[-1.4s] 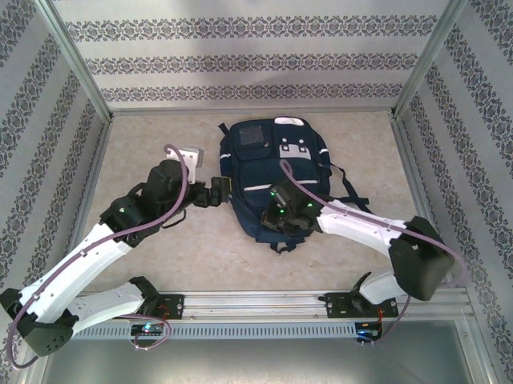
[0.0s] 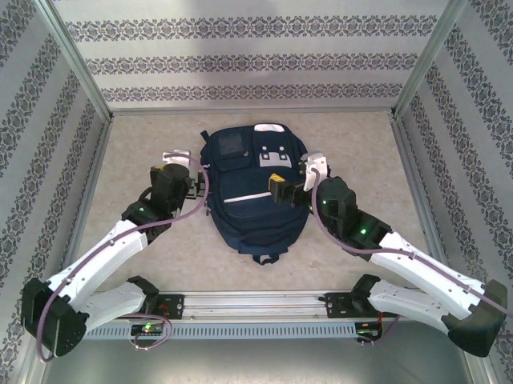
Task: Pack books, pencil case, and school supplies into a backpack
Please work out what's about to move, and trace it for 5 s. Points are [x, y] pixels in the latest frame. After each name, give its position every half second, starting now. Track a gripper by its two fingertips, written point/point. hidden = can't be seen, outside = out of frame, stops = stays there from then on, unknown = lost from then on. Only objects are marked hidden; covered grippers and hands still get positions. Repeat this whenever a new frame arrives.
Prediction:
left gripper: [156, 169]/[200, 178] [145, 178]/[188, 180] [135, 187]/[176, 183] [126, 193]/[167, 185] [128, 192]/[169, 186] [133, 188]/[174, 184] [138, 185]/[178, 182] stops
right gripper: [273, 176]/[309, 162] [297, 173]/[335, 166] [321, 170]/[362, 169] [340, 172]/[383, 176] [343, 194]/[382, 201] [338, 186]/[378, 190] [332, 178]/[373, 180] [330, 174]/[371, 176] stops

